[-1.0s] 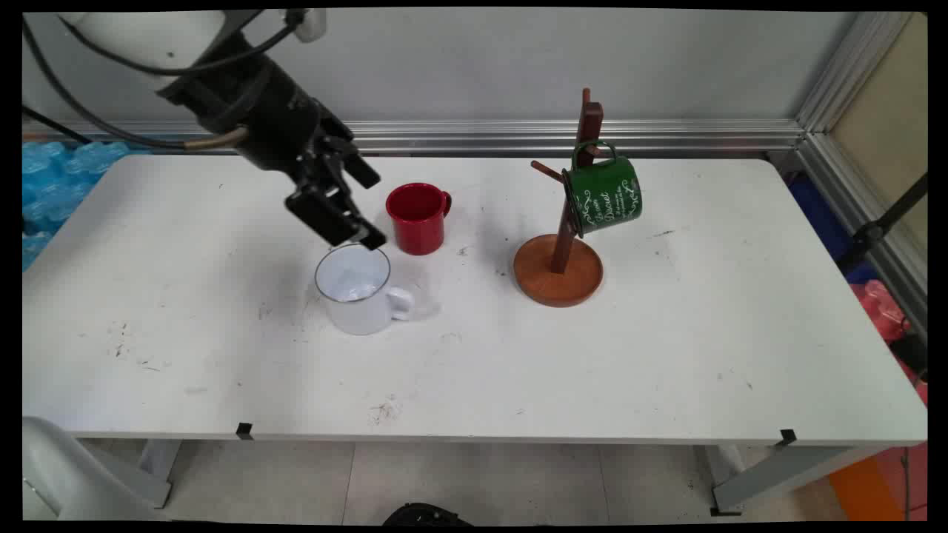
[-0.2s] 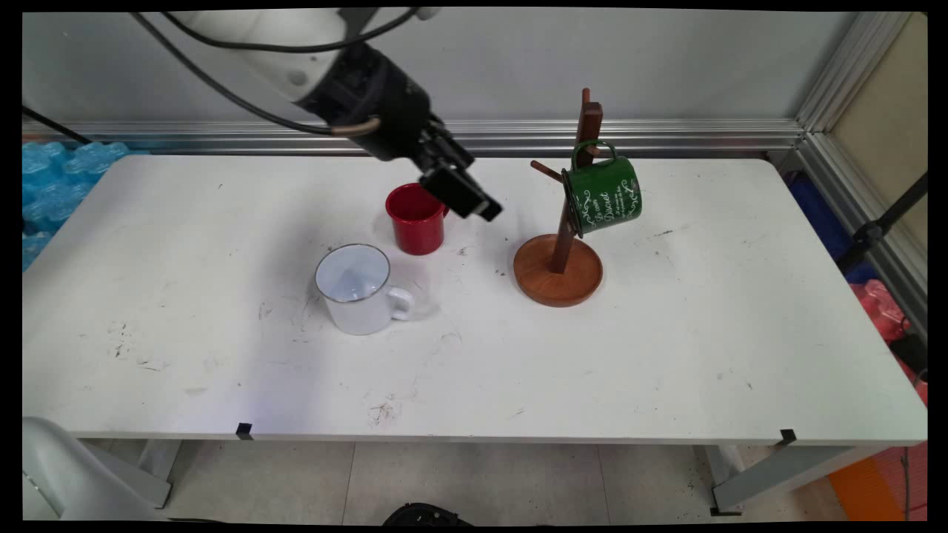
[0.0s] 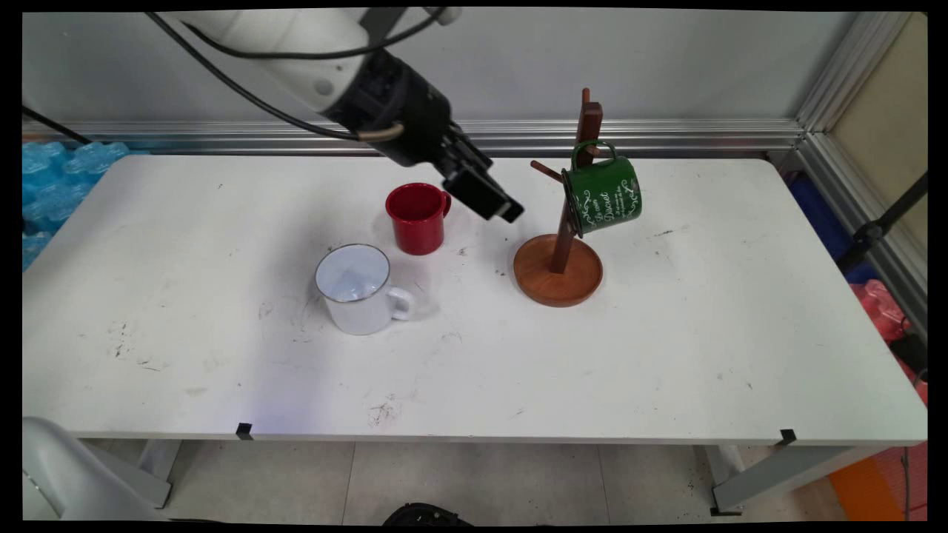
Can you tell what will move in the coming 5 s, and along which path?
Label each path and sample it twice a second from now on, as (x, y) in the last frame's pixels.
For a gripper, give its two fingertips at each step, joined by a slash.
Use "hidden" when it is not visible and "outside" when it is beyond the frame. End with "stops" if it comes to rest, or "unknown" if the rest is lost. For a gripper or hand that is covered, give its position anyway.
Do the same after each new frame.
robot gripper: (517, 215)/(489, 166) (552, 221)/(520, 177) (572, 221)/(542, 185) (577, 218)/(549, 186) (586, 220)/(560, 190) (594, 223)/(567, 194) (600, 221)/(573, 192) (607, 219)/(579, 190) (599, 214)/(583, 195) (590, 209)/(586, 201) (592, 209)/(588, 201)

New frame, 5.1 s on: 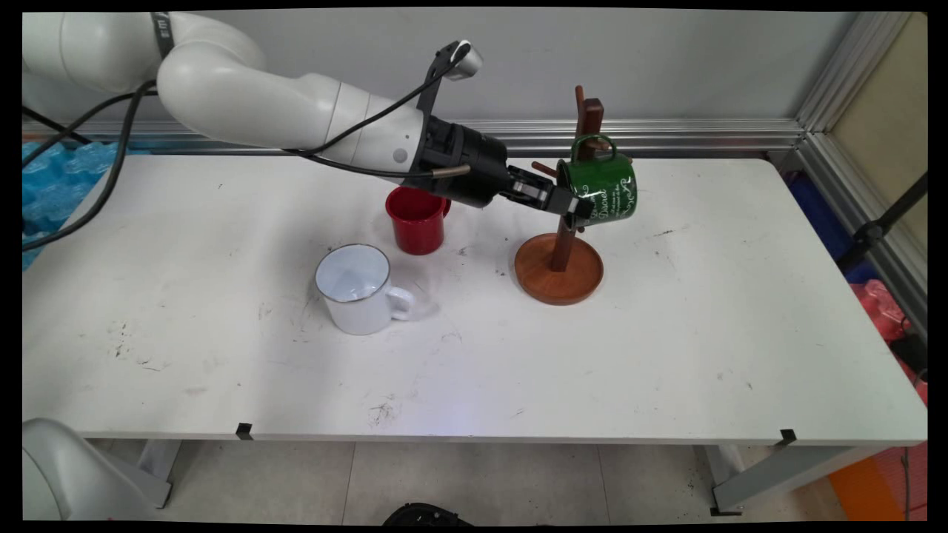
green mug with white lettering: (598, 187) (606, 192) (613, 197) (615, 205) (594, 221) (553, 246) (514, 270) (470, 289) (435, 310) (409, 328) (398, 341)
robot gripper: (592, 209)/(588, 201) (597, 216)/(593, 208) (602, 223)/(598, 215) (601, 231)/(597, 224) (578, 249)/(575, 241) (536, 273)/(535, 265) (496, 296)/(498, 287) (449, 311)/(452, 302) (411, 331)/(417, 322) (387, 349)/(393, 340) (378, 361)/(384, 352)

